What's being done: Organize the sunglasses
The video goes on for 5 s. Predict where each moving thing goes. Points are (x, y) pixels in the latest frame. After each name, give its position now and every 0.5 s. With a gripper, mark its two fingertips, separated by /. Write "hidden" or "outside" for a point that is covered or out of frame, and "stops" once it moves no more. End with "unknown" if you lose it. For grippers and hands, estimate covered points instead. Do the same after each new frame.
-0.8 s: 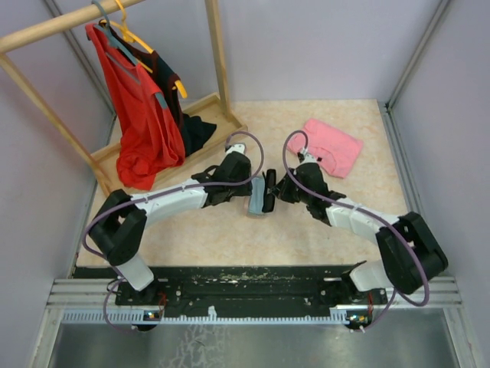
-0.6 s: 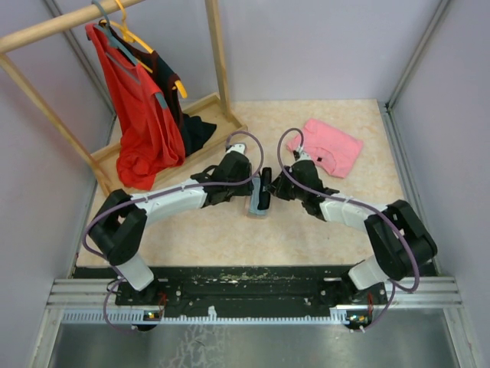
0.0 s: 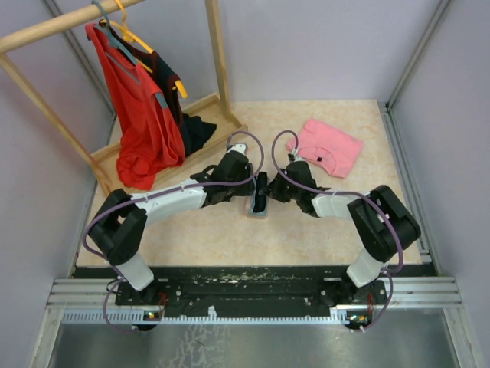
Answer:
robot's left gripper: (245, 187)/(254, 187) (246, 187)/(255, 188) (247, 187)/(256, 187) (247, 188)/(255, 189) (247, 189)/(257, 189) (239, 183)/(250, 184) (247, 185)/(253, 186) (248, 188)/(252, 188) (254, 188)/(256, 188) (257, 195)/(260, 196) (238, 175)/(249, 177)
robot's right gripper: (263, 191)/(263, 191) (260, 192)/(260, 192) (259, 193)/(261, 194) (264, 185)/(269, 186) (276, 190)/(279, 191) (278, 193)/(279, 193) (276, 195)/(277, 195) (274, 195)/(274, 195) (272, 195)/(272, 195) (280, 195)/(281, 195) (288, 183)/(297, 183)

